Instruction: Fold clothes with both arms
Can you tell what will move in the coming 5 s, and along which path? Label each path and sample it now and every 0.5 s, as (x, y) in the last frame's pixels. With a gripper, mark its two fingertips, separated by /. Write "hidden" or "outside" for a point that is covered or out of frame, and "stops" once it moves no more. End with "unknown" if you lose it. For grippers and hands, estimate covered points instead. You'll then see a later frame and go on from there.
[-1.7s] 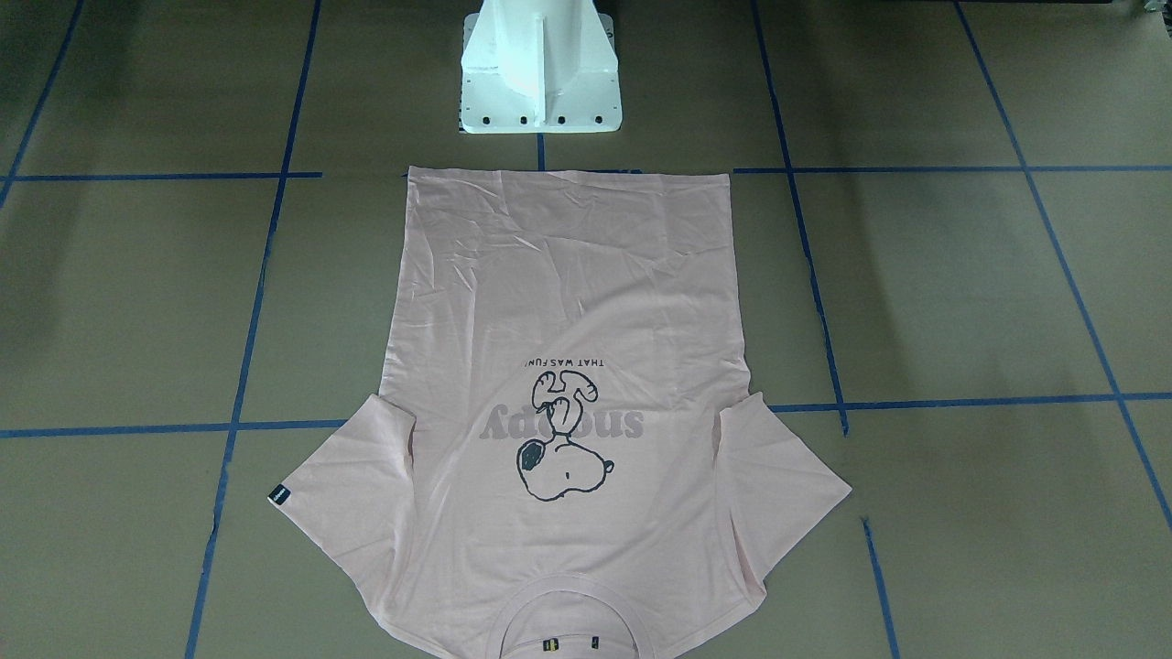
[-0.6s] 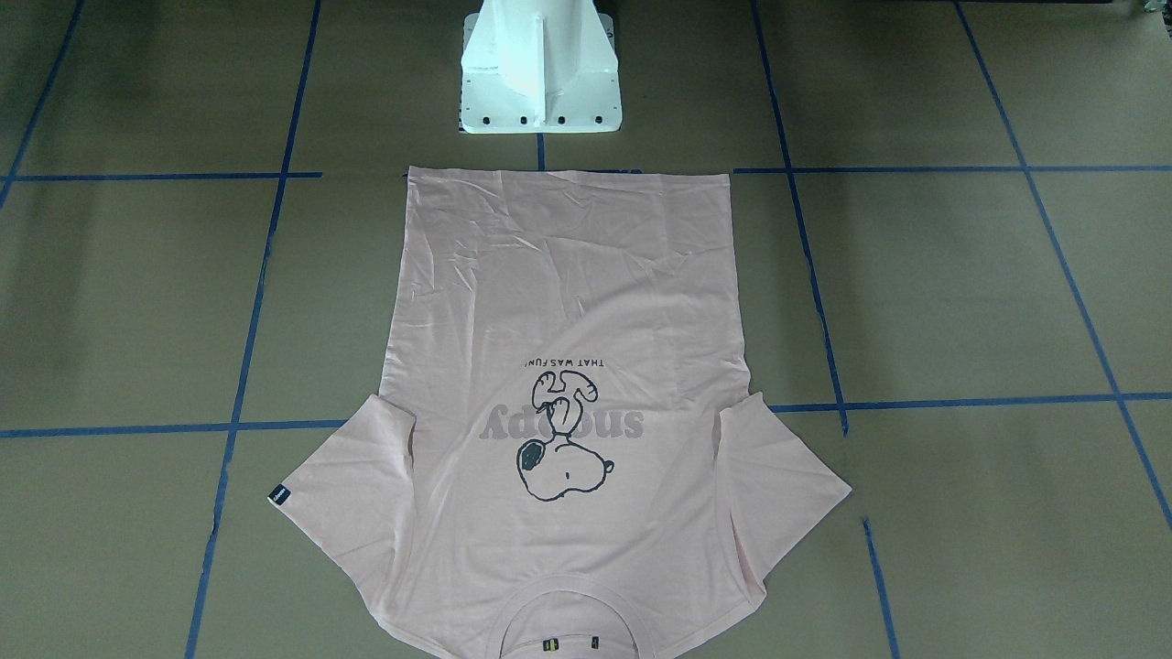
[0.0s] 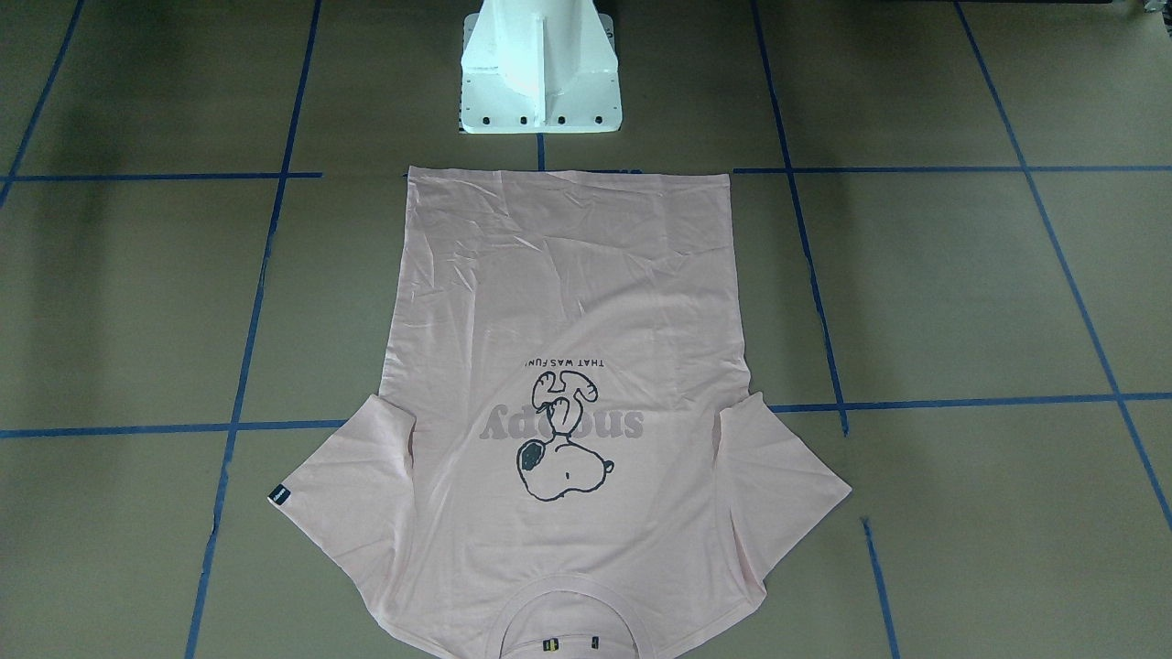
robot's right gripper: outside outside outside (219, 434)/(135, 448) (272, 493)/(212, 499) (309, 490)/(260, 492) (308, 488)/(267, 490) (303, 491)/(263, 493) (299, 493)/(264, 494) (288, 496)/(284, 496) (316, 501)/(314, 501)

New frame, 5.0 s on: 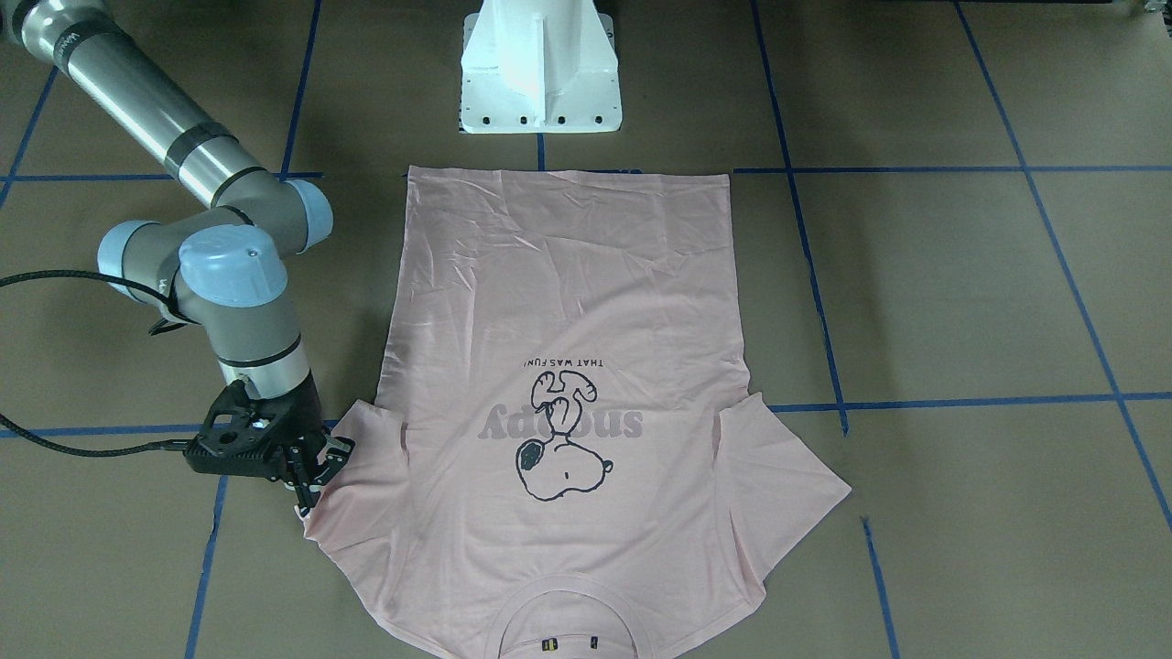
robot's left gripper: outside outside outside outside/(1139, 339) (1047, 435)/(984, 420) (898, 484)/(854, 483) (871, 487)/(834, 487) (855, 483)/(819, 483) (842, 481)/(815, 481) (825, 481)/(825, 481) (788, 474)/(787, 474)
robot's right gripper: (316, 501)/(314, 501) (436, 475)/(435, 475) (479, 480)/(444, 473) (413, 465)/(329, 467) (208, 399)/(116, 418) (184, 387)/(92, 406) stops

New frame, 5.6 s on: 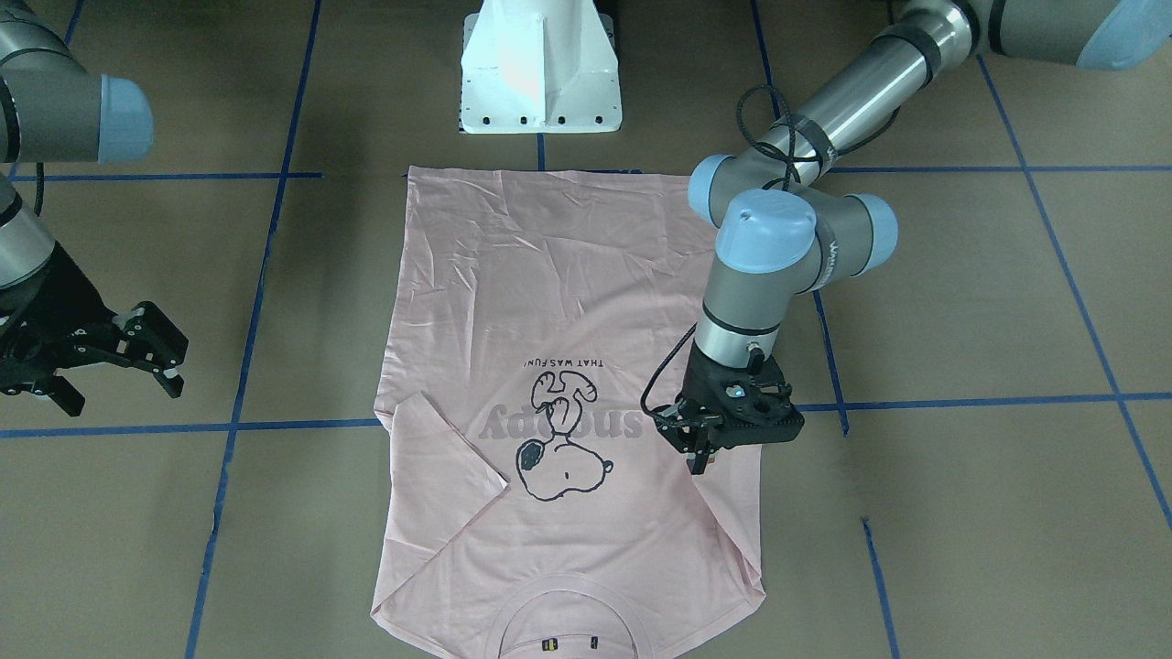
robot's left gripper: (695, 470)/(695, 470) (678, 480)/(649, 481) (711, 408)/(638, 401) (743, 297)/(675, 280) (741, 211)/(682, 198) (730, 182)/(684, 179) (724, 178)/(689, 178) (722, 179)/(692, 179) stops
robot's right gripper: (177, 392)/(85, 410) (184, 390)/(92, 408) (275, 350)/(192, 362) (403, 238)/(336, 246) (439, 167)/(387, 169) (446, 153)/(394, 154) stops

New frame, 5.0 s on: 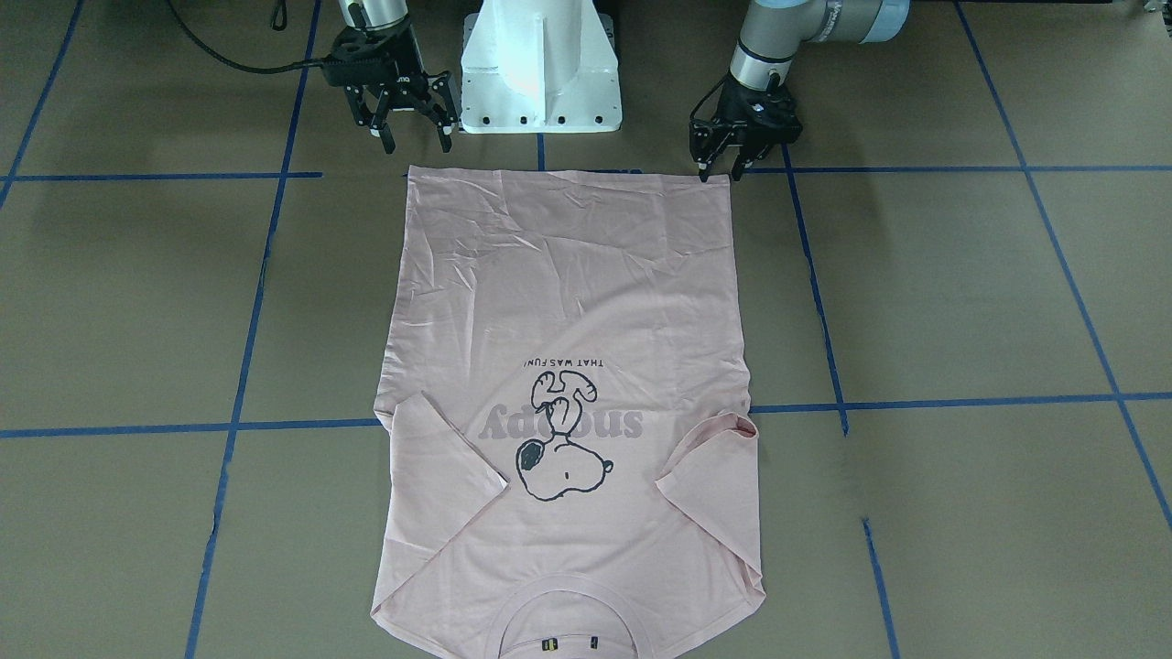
pink Snoopy T-shirt: (568, 425) (568, 425) (568, 425) (568, 425) (568, 425) (568, 425) (568, 425) (567, 423) (560, 408) (556, 266) (558, 271)
robot's left gripper: (731, 180)/(701, 181) (720, 181)/(704, 181) (711, 180)/(710, 180) (708, 179)/(707, 179) (708, 179)/(707, 179) (708, 179)/(706, 179) (708, 179)/(706, 179) (707, 179)/(706, 179) (697, 142)/(696, 142) outside (722, 52)/(720, 52)
robot's right gripper: (447, 151)/(395, 153) (447, 152)/(394, 154) (447, 152)/(395, 154) (442, 160)/(408, 158) (436, 172)/(404, 170) (431, 178)/(400, 175) (428, 180)/(403, 177) (418, 178)/(417, 178) (394, 145)/(393, 145) (349, 33)/(348, 33) (354, 50)/(352, 50)

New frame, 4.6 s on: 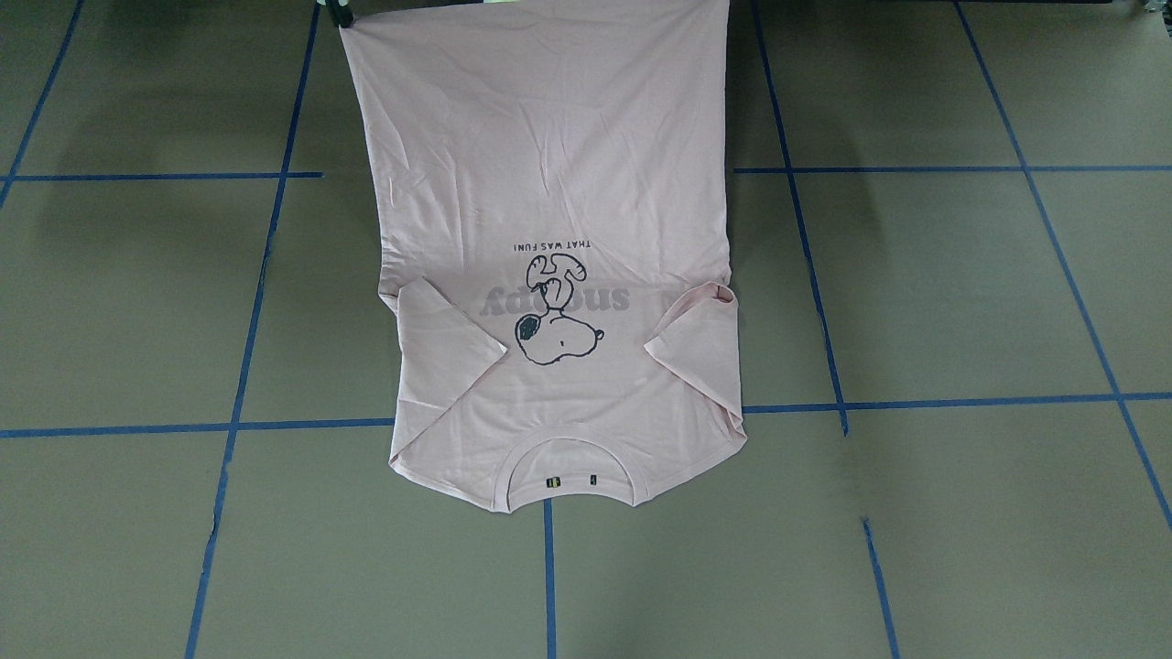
pink Snoopy T-shirt: (555, 245) (558, 276) (561, 307) (565, 338) (568, 370) (568, 370) (568, 370) (568, 370) (569, 371) (569, 371) (629, 399)
robot's left gripper: outside (727, 75)/(725, 74) (789, 226)/(787, 226) (800, 341)/(799, 341) (811, 429)/(783, 429) (827, 401)/(755, 392) (763, 296)/(711, 289) (729, 264)/(696, 262) (722, 259)/(699, 257) (718, 261)/(718, 261) (812, 338)/(811, 338)
robot's right gripper: (347, 27)/(346, 27) (354, 64)/(353, 64) (356, 191)/(355, 191) (368, 329)/(366, 329) (387, 430)/(364, 426) (404, 423)/(330, 423) (392, 395)/(312, 401) stops

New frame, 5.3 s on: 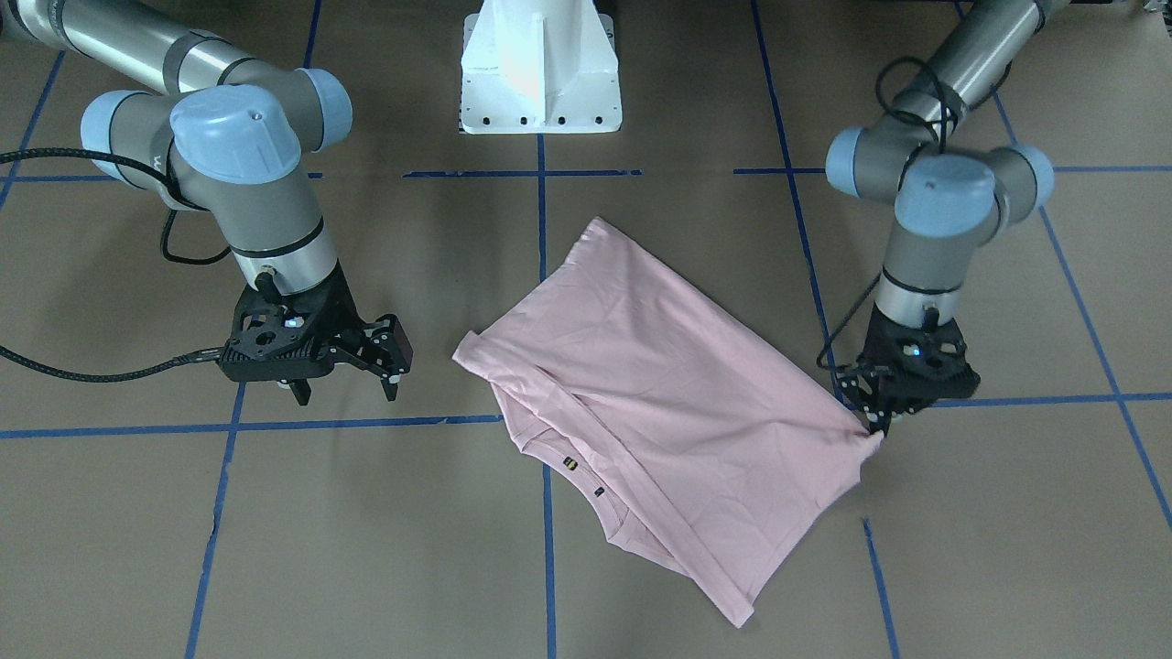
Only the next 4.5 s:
pink Snoopy T-shirt: (668, 417) (693, 440) (717, 462) (738, 481) stops
robot's left gripper: (876, 436)/(875, 436) (932, 591)/(931, 591) (996, 599)/(938, 588) (1043, 587)/(954, 561) (1048, 572)/(959, 547) stops
robot's right gripper: (391, 395)/(311, 400) (394, 394)/(314, 399) (454, 391)/(377, 391) (604, 408)/(531, 401) (607, 405)/(560, 400) (597, 405)/(560, 401) (605, 404)/(571, 401) (598, 404)/(568, 401) (594, 404)/(569, 402) (583, 402)/(583, 402)

